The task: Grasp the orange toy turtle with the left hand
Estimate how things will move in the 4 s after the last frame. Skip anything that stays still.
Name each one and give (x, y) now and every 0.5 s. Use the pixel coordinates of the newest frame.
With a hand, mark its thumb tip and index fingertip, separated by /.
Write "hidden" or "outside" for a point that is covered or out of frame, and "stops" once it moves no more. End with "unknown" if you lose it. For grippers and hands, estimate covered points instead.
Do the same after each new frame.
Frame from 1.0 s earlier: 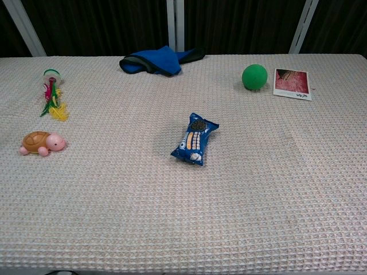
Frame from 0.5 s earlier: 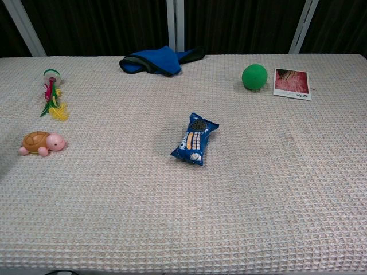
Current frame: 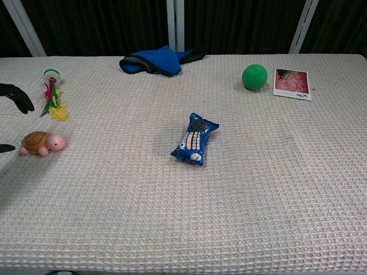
left hand: (15, 148)/(33, 110) (29, 150)/(45, 117) (34, 150)/(40, 133) (37, 149)/(34, 135) (33, 147)/(43, 128) (34, 147)/(39, 131) (32, 145)/(38, 130) (32, 148)/(35, 133) (29, 147)/(33, 132)

